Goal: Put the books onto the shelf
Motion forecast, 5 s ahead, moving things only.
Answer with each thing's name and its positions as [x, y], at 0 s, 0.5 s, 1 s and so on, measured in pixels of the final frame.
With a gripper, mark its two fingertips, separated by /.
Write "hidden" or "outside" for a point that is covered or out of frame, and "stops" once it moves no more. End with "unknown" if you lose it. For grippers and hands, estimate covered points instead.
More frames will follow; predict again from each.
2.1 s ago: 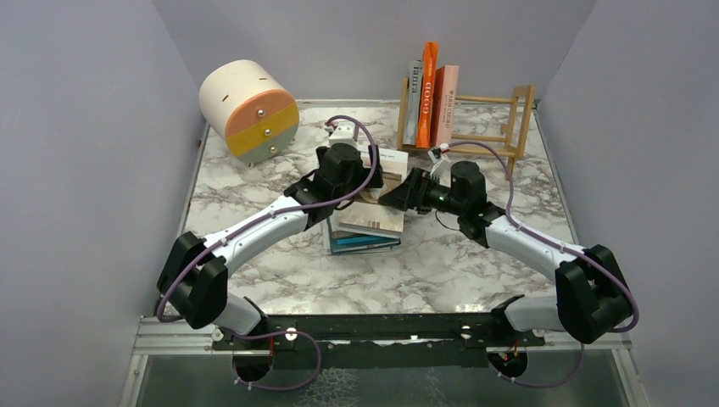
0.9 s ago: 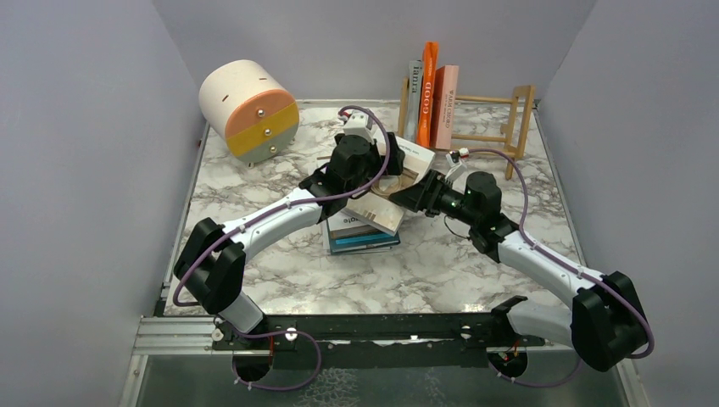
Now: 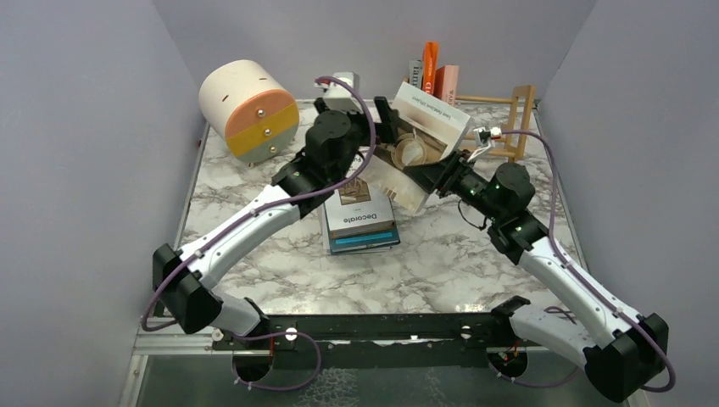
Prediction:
white Afternoon tea book: [416, 146] [465, 89] [488, 62] [481, 78] [469, 100] [465, 106] [463, 107] [462, 107] [461, 107] [458, 107] [454, 107]
robot's left gripper: [355, 109]/[395, 109] [300, 125]/[342, 121] [309, 150]/[347, 148] [312, 152]/[349, 151] [311, 153]/[348, 151] [309, 152]/[346, 150] [308, 152]/[345, 150] [308, 152]/[345, 151] [307, 152]/[344, 150] [305, 155]/[342, 153] [300, 154]/[337, 152]
robot's right gripper: [407, 166]/[414, 166] [451, 96]/[466, 98] [473, 83]/[490, 85] [488, 97]/[503, 98] [465, 116]/[479, 116] [456, 119]/[469, 119] [457, 121]/[470, 121] [455, 123]/[467, 124] [447, 123]/[464, 124] [446, 111]/[465, 113] [443, 113]/[461, 117]

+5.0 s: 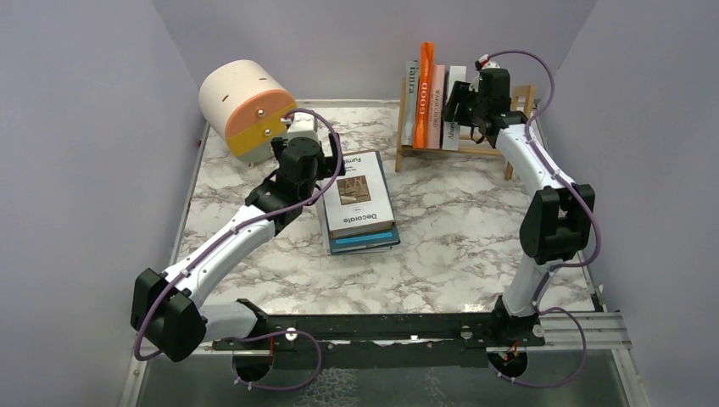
white Decorate book: [358, 195] [358, 195] [358, 195] [361, 195] [372, 196] [382, 198] [392, 190] [402, 178] [428, 138] [475, 81] [510, 74]
robot's left gripper: [300, 154]/[338, 152] [298, 160]/[335, 157] [309, 175]/[344, 172] [323, 178]/[356, 176] [343, 180]/[376, 180] [355, 180]/[387, 180] [370, 167]/[403, 168] [378, 144]/[413, 146] [298, 115]/[338, 109] [296, 142]/[334, 137] [302, 149]/[339, 145]
robot's right gripper: [443, 112]/[461, 116] [448, 112]/[473, 115] [423, 160]/[442, 159] [393, 186]/[411, 187] [387, 194]/[404, 197] [385, 203]/[397, 207] [392, 198]/[400, 201] [403, 190]/[410, 191] [419, 162]/[422, 162] [483, 80]/[488, 81] [508, 94]/[513, 95]

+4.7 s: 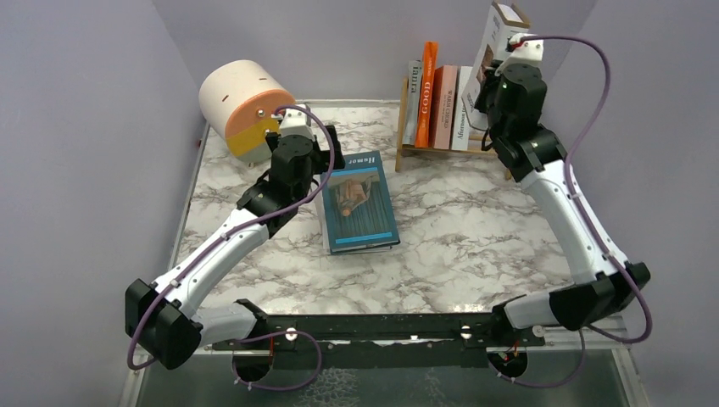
white Decorate book: [494, 65] [521, 81] [496, 98] [480, 109] [478, 109] [475, 109] [477, 109] [476, 109] [468, 109] stops
robot's left gripper: [300, 146]/[338, 142] [304, 150]/[341, 147] [307, 152]/[344, 148] [308, 153]/[345, 150] [309, 154]/[345, 152] stops
robot's right gripper: [489, 82]/[495, 82] [511, 94]/[516, 95] [480, 121]/[484, 121] [474, 122]/[478, 122] [471, 122]/[475, 122] [464, 120]/[480, 121] [475, 104]/[495, 107] [482, 107]/[504, 114] [457, 113]/[475, 117] [453, 114]/[470, 119] [465, 110]/[492, 117]

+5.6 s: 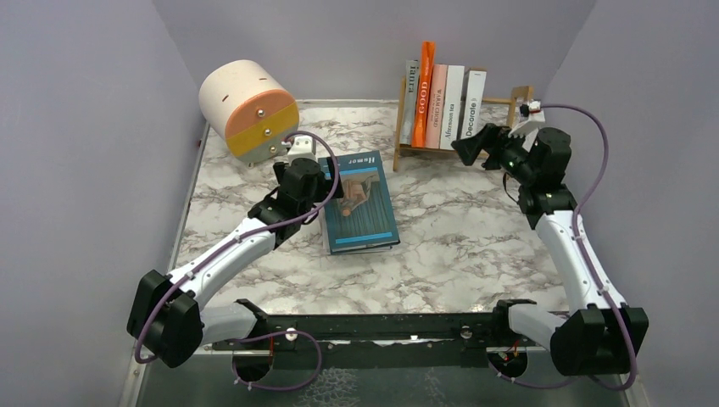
teal Humor book: [359, 201] [359, 201] [359, 201] [364, 201] [368, 200] [369, 198] [367, 197] [366, 193] [371, 187] [377, 181] [382, 175]
robot's left gripper: [303, 180]/[338, 177] [315, 193]/[348, 189] [323, 200]/[356, 197] [328, 202]/[361, 200] [335, 198]/[367, 196] [339, 196]/[371, 194] [334, 198]/[366, 195] [334, 194]/[366, 191] [341, 192]/[373, 190] [347, 186]/[378, 185] [353, 171]/[386, 171]
robot's right gripper: [454, 142]/[480, 143] [401, 202]/[424, 200] [398, 214]/[418, 216] [391, 213]/[405, 216] [386, 214]/[396, 217] [384, 211]/[391, 214] [377, 211]/[384, 213] [374, 206]/[381, 208] [374, 207]/[382, 209] [378, 203]/[386, 204] [388, 194]/[395, 193]

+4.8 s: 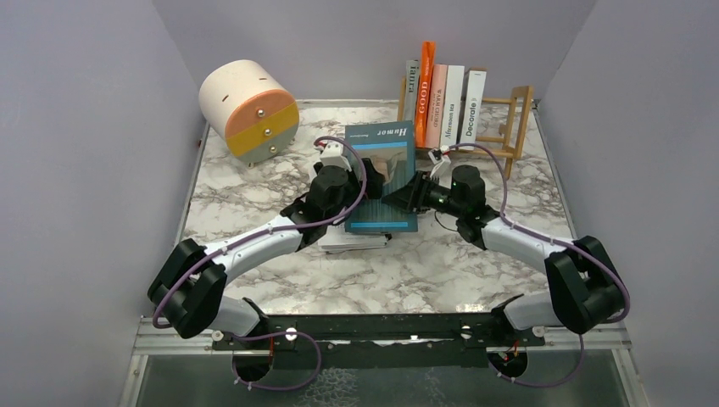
teal Humor book: [381, 178] [385, 170] [407, 120] [469, 66] [523, 54] [528, 71] [500, 92] [494, 98] stops
robot's left gripper: [351, 178]/[383, 177] [329, 164]/[363, 160] [305, 168]/[340, 163] [302, 170]/[337, 165] [310, 175]/[344, 171] stops
robot's right gripper: [384, 198]/[391, 197] [392, 196]/[399, 194] [398, 151]/[406, 147] [465, 88]/[480, 89] [529, 82]/[544, 86] [509, 102]/[522, 104] [486, 119]/[497, 119] [481, 121]/[492, 121] [479, 119]/[490, 119] [476, 115]/[495, 117] [489, 100]/[513, 103]

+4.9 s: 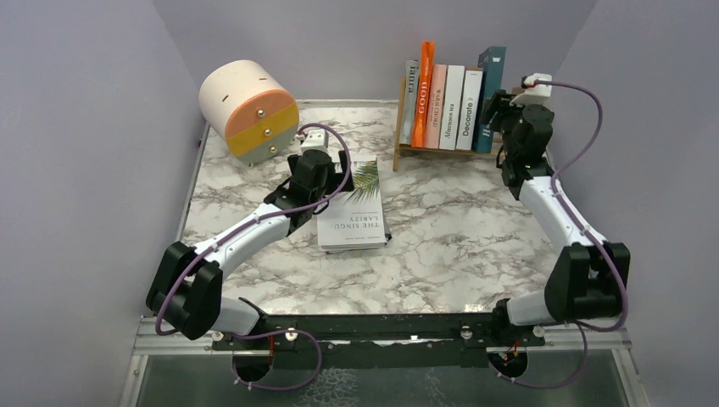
white palm-leaf book: [351, 203] [351, 203] [352, 203] [355, 203] [357, 203] [369, 203] [377, 201] [378, 196] [399, 173] [467, 118] [536, 62]
robot's left gripper: [316, 174]/[350, 172] [309, 193]/[342, 190] [308, 203]/[341, 198] [318, 202]/[349, 198] [330, 200]/[362, 197] [342, 200]/[373, 197] [354, 198]/[384, 196] [348, 198]/[378, 196] [291, 179]/[324, 167] [299, 188]/[334, 181] [315, 187]/[350, 183]
robot's right gripper: [489, 99]/[512, 102] [444, 145]/[466, 145] [400, 207]/[415, 209] [385, 211]/[397, 215] [381, 215]/[390, 219] [379, 217]/[387, 221] [380, 216]/[385, 218] [379, 216]/[382, 217] [380, 203]/[383, 202] [423, 95]/[433, 94] [532, 47]/[545, 49]

